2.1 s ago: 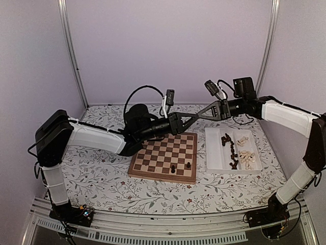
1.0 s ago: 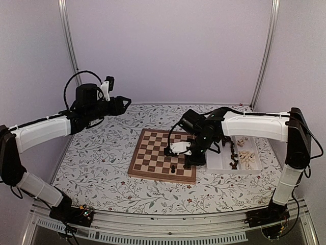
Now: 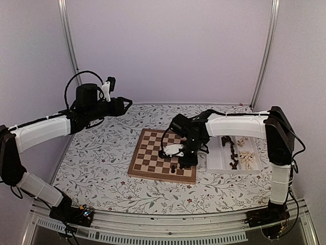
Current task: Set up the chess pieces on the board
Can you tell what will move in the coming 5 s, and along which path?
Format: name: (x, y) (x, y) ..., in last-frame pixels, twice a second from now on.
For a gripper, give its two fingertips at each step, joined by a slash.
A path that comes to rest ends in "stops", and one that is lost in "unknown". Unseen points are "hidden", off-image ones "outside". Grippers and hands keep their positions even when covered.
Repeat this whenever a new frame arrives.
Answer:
tall dark chess piece: (224, 141) (224, 141) (224, 141) (224, 141) (224, 141) (224, 141) (224, 141) (221, 140) (209, 138) (196, 143) (193, 147)
robot's left gripper: (123, 103)/(132, 103) (123, 102)/(132, 102) (124, 102)/(133, 102) (125, 103)/(134, 102) (127, 106)/(136, 105) (127, 105)/(136, 105) (128, 106)/(137, 106) (130, 108)/(138, 108) (167, 128)/(171, 134) (182, 139)/(187, 143) (188, 143)/(189, 145)
robot's right gripper: (182, 167)/(182, 165) (182, 167)/(182, 163) (182, 167)/(182, 162) (197, 141)/(199, 134) (222, 140)/(226, 137) (222, 143)/(226, 141) (223, 144)/(226, 142) (225, 145)/(227, 144) (216, 136)/(217, 134) (197, 149)/(197, 146) (195, 151)/(195, 149)

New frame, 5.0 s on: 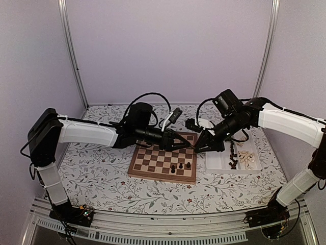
tall dark chess piece: (193, 146) (192, 138) (192, 118) (194, 108) (195, 107) (194, 105) (179, 124) (161, 160) (160, 167) stops
robot's left gripper: (187, 143)/(189, 145) (190, 139)/(191, 140) (183, 109)/(184, 110) (189, 107)/(190, 107) (193, 107)/(193, 107) (192, 110)/(194, 111) (128, 89)/(136, 89) (117, 97)/(126, 96) stops
robot's right gripper: (195, 151)/(195, 149) (199, 141)/(199, 132) (203, 109)/(202, 109) (200, 108)/(198, 109) (199, 108)/(198, 109) (199, 107)/(198, 108) (172, 133)/(173, 130) (163, 161)/(164, 159) (162, 167)/(162, 164) stops

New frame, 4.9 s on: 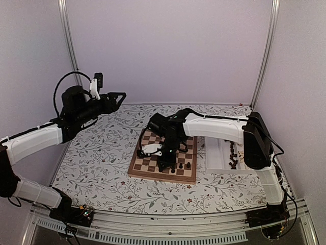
dark chess pawn: hidden hidden hidden (226, 137) (226, 137) hidden hidden hidden (224, 130) (213, 130) (192, 135)
robot's left gripper: (117, 96)/(125, 95) (118, 96)/(126, 95) (119, 97)/(127, 96) (122, 96)/(129, 95) (137, 104)/(143, 105) (140, 108)/(146, 109) (142, 108)/(148, 110) (142, 108)/(148, 110) (146, 111)/(152, 113) (150, 114)/(156, 116) (150, 114)/(156, 117)
robot's right gripper: (161, 168)/(162, 165) (160, 168)/(160, 165) (159, 171)/(160, 164) (185, 137)/(188, 129) (228, 139)/(231, 136) (225, 136)/(228, 133) (224, 139)/(227, 137) (225, 140)/(227, 139) (223, 132)/(224, 131) (210, 129)/(210, 128) (186, 136)/(186, 135)

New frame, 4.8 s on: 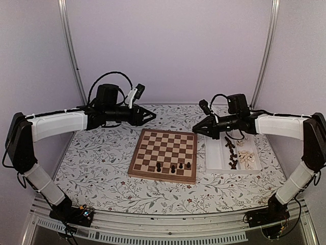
dark chess pawn: (195, 131) (187, 142) (181, 150) (179, 149) (180, 149) (180, 149) (180, 148) (177, 138) (172, 135) stops
robot's left gripper: (150, 114)/(156, 117) (150, 113)/(156, 116) (150, 112)/(155, 115) (150, 112)/(155, 115) (150, 113)/(155, 116) (150, 113)/(155, 116) (150, 112)/(155, 115) (158, 124)/(161, 123) (168, 135)/(170, 134) stops
robot's right gripper: (194, 130)/(194, 129) (181, 145)/(181, 144) (181, 150)/(182, 148) (181, 150)/(183, 147) (178, 149)/(181, 146) (178, 149)/(181, 146) (181, 151)/(182, 149) (177, 138)/(178, 135) (172, 139)/(172, 136) (171, 139)/(171, 136) (173, 142)/(175, 135)

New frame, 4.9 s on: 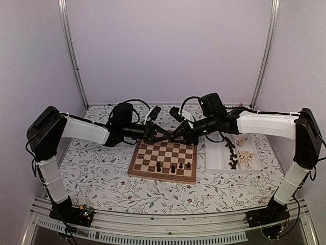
dark chess pawn: (171, 137) (171, 134) (171, 155) (173, 164) stops
robot's left gripper: (170, 137)/(171, 136) (169, 132)/(170, 133) (168, 159)/(169, 160) (174, 163)/(175, 164) (172, 162)/(176, 167) (172, 147)/(176, 152) (159, 126)/(165, 131) (157, 119)/(163, 124) (157, 119)/(163, 124) (157, 119)/(164, 124) (171, 121)/(177, 124)
robot's right gripper: (171, 141)/(173, 135) (207, 134)/(211, 126) (213, 137)/(217, 129) (213, 138)/(217, 130) (213, 138)/(216, 130) (213, 138)/(217, 130) (222, 145)/(225, 141) (226, 135)/(229, 132) (227, 143)/(230, 141) (227, 145)/(229, 144) (225, 130)/(226, 128)

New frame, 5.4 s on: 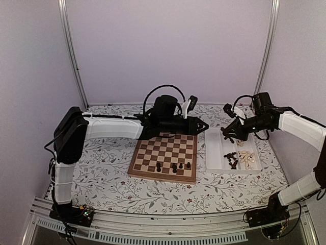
dark brown chess piece: (224, 131) (224, 134) (224, 136) (225, 137) (225, 139) (222, 140) (186, 147) (149, 154) (144, 164) stops
robot's left gripper: (202, 126)/(208, 127) (219, 130)/(224, 130) (223, 131)/(224, 131) (224, 132)/(224, 132) (222, 134)/(223, 134) (220, 136)/(221, 136) (202, 125)/(203, 125) (150, 148)/(151, 148) (145, 160)/(146, 161) (146, 160)/(147, 161) (144, 162)/(148, 164)
robot's right gripper: (224, 133)/(225, 131) (222, 137)/(223, 135) (223, 137)/(224, 134) (225, 142)/(228, 136) (227, 142)/(228, 139) (230, 145)/(232, 143) (229, 150)/(231, 148) stops

